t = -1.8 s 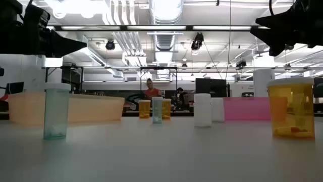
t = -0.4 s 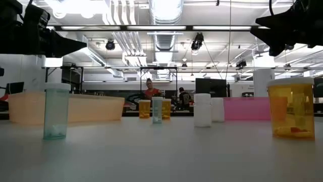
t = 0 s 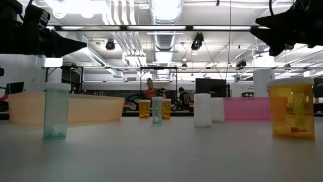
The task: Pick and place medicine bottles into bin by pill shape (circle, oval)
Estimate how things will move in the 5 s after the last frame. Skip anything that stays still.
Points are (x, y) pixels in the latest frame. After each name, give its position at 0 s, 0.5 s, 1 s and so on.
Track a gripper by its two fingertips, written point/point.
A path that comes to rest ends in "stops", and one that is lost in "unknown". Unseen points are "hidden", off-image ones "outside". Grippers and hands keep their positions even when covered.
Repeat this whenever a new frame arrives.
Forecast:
robot's left gripper: (85, 51)/(85, 51) (85, 51)/(85, 51) (85, 51)/(85, 51) (85, 48)/(85, 48) (75, 8)/(75, 8) (73, 4)/(73, 4) (77, 8)/(77, 8) stops
robot's right gripper: (252, 32)/(248, 39) (252, 32)/(248, 39) (252, 32)/(248, 39) (252, 26)/(248, 39) (253, 26)/(248, 37) (248, 19)/(248, 28) (218, 18)/(221, 24) (185, 25)/(190, 28) (161, 35)/(165, 38) (156, 62)/(157, 65) (155, 79)/(157, 81)

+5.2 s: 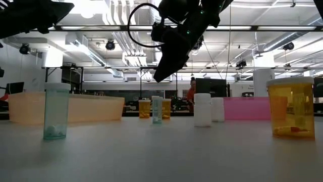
amber pill bottle: (166, 109) (166, 109) (166, 109) (166, 109) (166, 109) (166, 109) (166, 109) (166, 109) (171, 85) (192, 88) (213, 90)
robot's right gripper: (155, 78)/(157, 81) (155, 87)/(157, 88) (150, 83)/(155, 83) (158, 72)/(168, 74) (157, 84)/(170, 86) (158, 99)/(172, 99) (159, 102)/(171, 102) (160, 102)/(169, 102) (166, 77)/(175, 78) (200, 61)/(208, 61) (210, 78)/(219, 80)

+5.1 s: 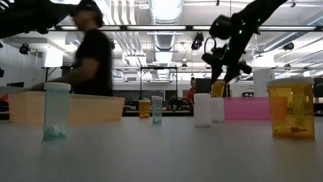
robot's left gripper: (78, 11)/(78, 11) (78, 11)/(78, 11) (78, 11)/(78, 11) (77, 9)/(77, 9) (83, 7)/(83, 7) outside (146, 1)/(146, 1) (164, 37)/(164, 37) (163, 81)/(163, 81) (158, 92)/(161, 92) (160, 98)/(163, 100)
robot's right gripper: (212, 84)/(221, 85) (209, 98)/(219, 98) (209, 89)/(220, 89) (210, 64)/(218, 67) (220, 30)/(220, 34) outside/(238, 2) outside outside stops

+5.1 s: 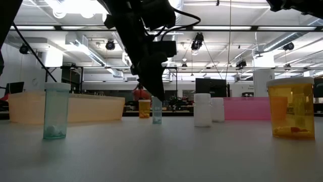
teal pill bottle: (157, 110) (157, 110) (151, 95) (125, 78) (101, 84) (88, 101) hidden hidden hidden hidden hidden
robot's left gripper: (160, 99)/(163, 101) (159, 103)/(161, 104) (155, 91)/(157, 92) (126, 66)/(128, 65) (91, 83)/(94, 84) (90, 95)/(93, 95) (88, 100)/(92, 102) (89, 103)/(92, 104) (89, 103)/(92, 104) (87, 102)/(94, 104) (87, 98)/(94, 100)

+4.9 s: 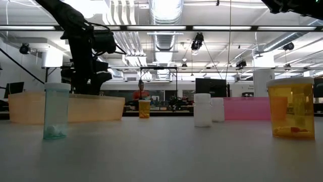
robot's left gripper: (87, 99)/(95, 101) (90, 91)/(97, 93) (122, 59)/(127, 58) (139, 35)/(141, 36) (131, 26)/(134, 28) (119, 24)/(123, 26) (111, 19)/(115, 21) stops
robot's right gripper: outside outside (243, 3)/(241, 6) (230, 23)/(230, 29) (204, 31)/(206, 38) (172, 44)/(177, 48) (152, 66)/(156, 67) (147, 88)/(149, 88) (145, 92)/(147, 91) (145, 101)/(148, 100) (145, 101)/(147, 101)

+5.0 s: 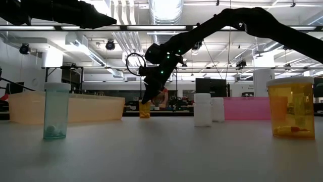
amber pill bottle: (145, 109) (146, 101) (162, 81) (198, 71) (232, 84) (242, 97) (243, 105) hidden hidden hidden hidden
robot's right gripper: (145, 101)/(147, 101) (146, 92)/(148, 93) (159, 73)/(164, 74) (197, 61)/(204, 63) (230, 75)/(238, 76) (236, 92)/(245, 92) (238, 100)/(246, 99) (236, 100)/(248, 98) (231, 80)/(242, 81) (223, 63)/(232, 66) (217, 47)/(222, 53)

